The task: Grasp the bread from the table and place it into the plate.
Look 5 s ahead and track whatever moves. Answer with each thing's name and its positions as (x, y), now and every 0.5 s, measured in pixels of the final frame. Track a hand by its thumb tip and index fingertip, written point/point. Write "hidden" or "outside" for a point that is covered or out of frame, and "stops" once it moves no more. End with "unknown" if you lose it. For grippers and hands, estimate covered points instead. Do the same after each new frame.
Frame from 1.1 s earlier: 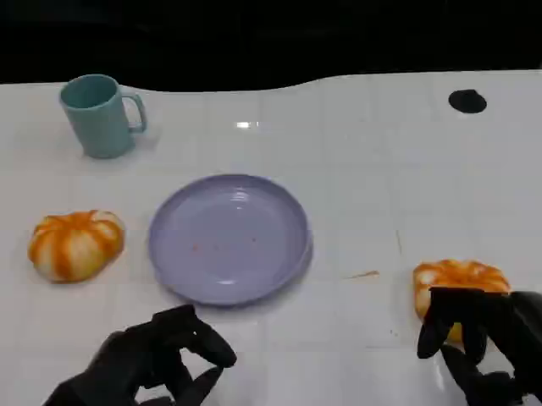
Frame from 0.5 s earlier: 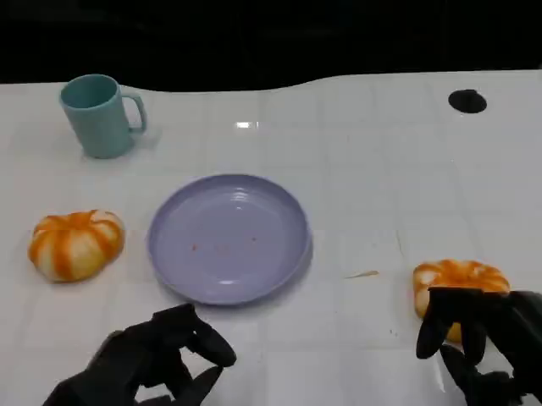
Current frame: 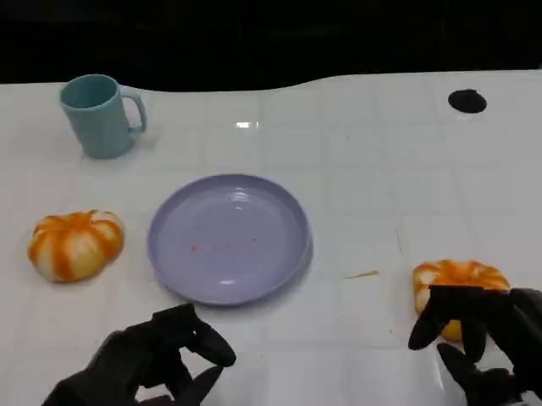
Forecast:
orange striped bread roll: (461, 299) (461, 299) (461, 299) (461, 299) (457, 296) (448, 286) (437, 272) (407, 247) (343, 235) (268, 219) (248, 221)
left robot hand: (220, 369)/(233, 362) (221, 368)/(233, 362) (223, 367)/(234, 362) (224, 367)/(236, 361) (225, 367)/(237, 361) (226, 367)/(238, 361) (228, 366)/(241, 360) (230, 366)/(243, 360) (233, 371)/(246, 365) (234, 373)/(246, 368) (235, 374)/(248, 369)
right robot hand: (439, 344)/(411, 348) (450, 339)/(415, 302) (459, 340)/(422, 278) (459, 344)/(424, 274) (447, 337)/(418, 269) (426, 318)/(406, 266) (413, 304)/(398, 262) (385, 285)/(372, 246) (325, 273)/(309, 235) (254, 256)/(237, 223) (236, 245)/(204, 202)

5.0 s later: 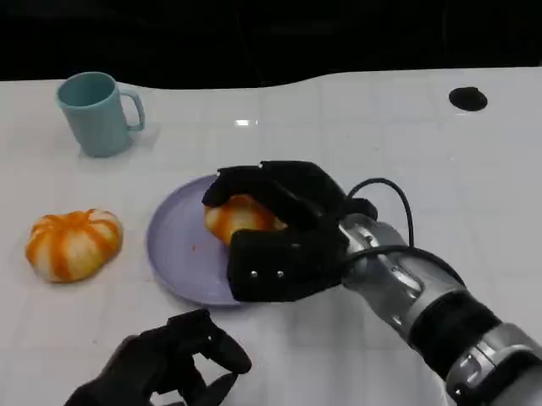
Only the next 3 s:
orange striped bread roll: (248, 221) (239, 247) stops
right robot hand: (236, 245)/(204, 202) (238, 239)/(202, 176) (288, 265)/(254, 209) (338, 291)/(305, 242) (391, 315)/(358, 282) (442, 329)/(414, 339) (453, 337)/(432, 350)

